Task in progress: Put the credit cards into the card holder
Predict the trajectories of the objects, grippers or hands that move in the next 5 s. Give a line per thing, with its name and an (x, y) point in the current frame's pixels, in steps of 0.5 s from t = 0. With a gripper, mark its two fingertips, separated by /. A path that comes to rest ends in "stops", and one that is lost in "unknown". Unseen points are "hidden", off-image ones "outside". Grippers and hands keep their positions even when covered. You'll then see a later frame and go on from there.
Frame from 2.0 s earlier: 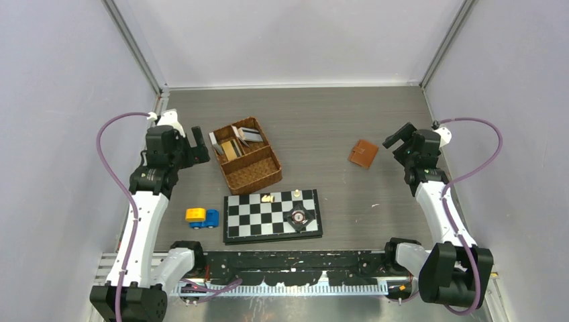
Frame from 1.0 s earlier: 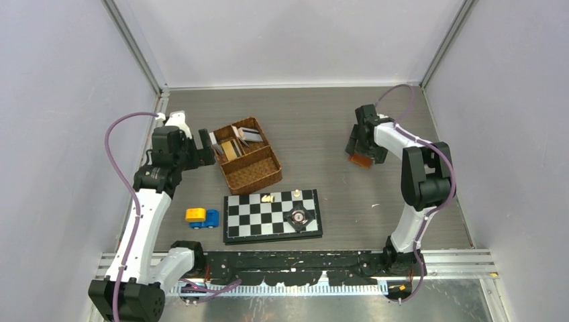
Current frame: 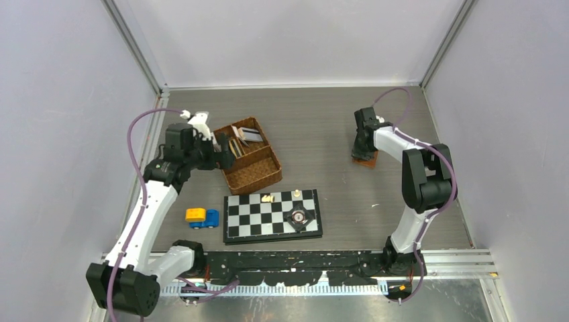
brown leather card holder: (365, 155) (365, 154) (366, 154) (366, 153) (363, 149) (335, 151) (317, 138) (305, 131) (303, 135) (304, 140) hidden
robot's left gripper: (211, 157)/(236, 158) (226, 158)/(249, 160) (225, 157)/(248, 160) (224, 156)/(248, 160) (225, 156)/(249, 160) (240, 155)/(262, 158) (274, 161)/(292, 160) (287, 152)/(300, 149) (297, 151)/(298, 151) (303, 156)/(304, 156) (303, 169)/(310, 174)
robot's right gripper: (357, 159)/(359, 160) (342, 168)/(342, 168) (376, 157)/(384, 164) (371, 161)/(379, 169) (369, 158)/(369, 158) (343, 160)/(343, 160) (326, 145)/(326, 145) (315, 140)/(315, 140) (313, 144)/(314, 145) (327, 155)/(339, 163) (341, 164)/(355, 173)

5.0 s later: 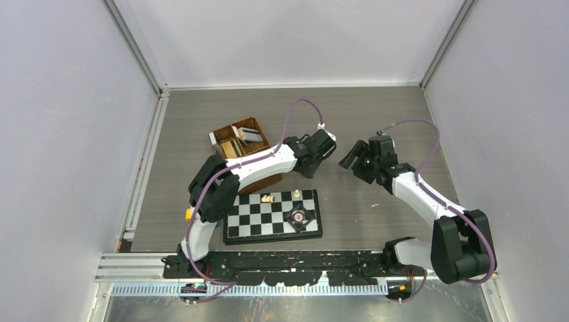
robot's left gripper: (302, 169)/(308, 173) (308, 173)/(324, 181) (301, 159)/(316, 165) (304, 166)/(314, 170) (307, 170)/(309, 171) (309, 171)/(310, 171) (310, 164)/(310, 164) (308, 157)/(308, 158) (305, 165)/(314, 169) (300, 169)/(312, 172) (299, 172)/(305, 174)
robot's right gripper: (341, 163)/(355, 173) (339, 167)/(352, 178) (329, 170)/(336, 178) (327, 167)/(333, 175) (324, 161)/(329, 167) (328, 159)/(336, 168) (342, 150)/(348, 156) (336, 150)/(341, 153) (334, 157)/(342, 164) (323, 172)/(330, 181) (316, 171)/(321, 179)

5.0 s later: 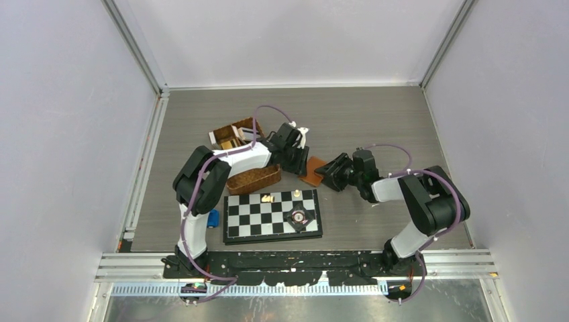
brown leather card holder: (314, 172) (314, 165) (317, 155) (313, 144) (308, 146) (296, 153) (293, 168) (295, 172) (294, 177) (291, 181) (290, 181)
robot's left gripper: (299, 172)/(305, 174) (299, 172)/(304, 174) (292, 146)/(306, 148) (295, 147)/(307, 151) (304, 150)/(308, 151) (292, 159)/(293, 160) (288, 173)/(288, 173) (290, 177)/(291, 177) (291, 181)/(291, 181) (289, 185)/(289, 185) (287, 184)/(287, 184)
robot's right gripper: (316, 171)/(321, 179) (314, 174)/(315, 174) (319, 157)/(320, 158) (315, 148)/(315, 148) (313, 151)/(313, 151) (325, 145)/(328, 147) (307, 168)/(311, 167) (304, 173)/(307, 172) (301, 178)/(305, 177) (299, 184)/(301, 183) (299, 184)/(299, 184)

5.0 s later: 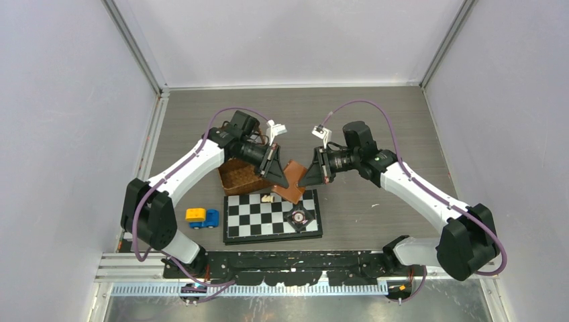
brown leather card holder: (290, 181) (289, 177) (283, 160) (283, 160) (288, 157) (310, 160) (324, 177) (330, 180) (342, 184) (334, 176) (324, 168)
robot's left gripper: (287, 185)/(288, 185) (284, 180)/(285, 180) (278, 166)/(279, 166) (278, 165)/(279, 165) (282, 163)/(283, 163) (300, 162)/(304, 162) (293, 163)/(307, 163) (303, 162)/(316, 163) (308, 168)/(321, 170) (303, 163)/(316, 165) (293, 153)/(305, 154)
robot's right gripper: (299, 185)/(299, 185) (297, 186)/(298, 186) (294, 165)/(305, 166) (287, 165)/(296, 167) (305, 162)/(305, 162) (326, 163)/(326, 164) (327, 167)/(327, 167) (336, 171)/(336, 171) (352, 180)/(352, 180) (335, 163)/(335, 163) (324, 152)/(324, 152)

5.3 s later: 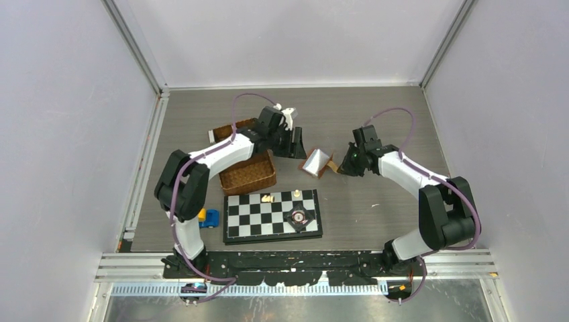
brown leather card holder: (318, 164) (323, 164) (321, 164) (325, 169) (328, 167) (330, 163) (329, 163) (326, 165) (320, 169) stops
robot's left gripper: (294, 155)/(306, 156) (302, 156)/(314, 157) (309, 158)/(311, 158) (311, 162)/(312, 162) (316, 160)/(316, 160) (319, 156)/(320, 155) (321, 156)/(322, 156) (323, 157)/(323, 157) (308, 161)/(308, 161) stops
robot's right gripper: (340, 171)/(340, 171) (346, 172)/(346, 173) (346, 174)/(346, 174) (349, 181)/(350, 181) (347, 177)/(347, 177) (344, 171)/(344, 171) (341, 168)/(341, 168) (340, 167)/(340, 167) (338, 166)/(349, 171) (318, 162)/(329, 169) (314, 164)/(320, 167)

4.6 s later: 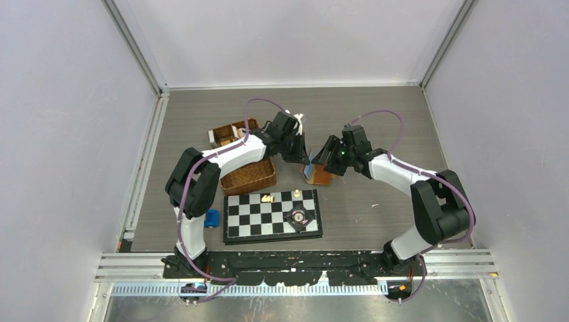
brown leather card holder: (318, 171) (317, 172) (317, 173) (317, 173) (315, 172) (313, 172) (312, 171) (313, 169) (307, 165) stops
robot's left gripper: (307, 162)/(308, 162) (307, 163)/(308, 163) (308, 165)/(309, 165) (309, 165)/(312, 165) (301, 167)/(302, 167) (300, 167)/(301, 167) (299, 163)/(302, 164) (292, 156)/(302, 158) (266, 141)/(281, 143) (241, 145)/(260, 146) (230, 150)/(251, 152)
robot's right gripper: (313, 161)/(324, 168) (317, 165)/(319, 167) (321, 172)/(321, 172) (321, 172)/(321, 172) (321, 172)/(323, 173) (330, 164)/(339, 168) (311, 170)/(314, 172) (306, 168)/(312, 170) (304, 165)/(312, 166) (303, 166)/(315, 165) (307, 173)/(322, 171)

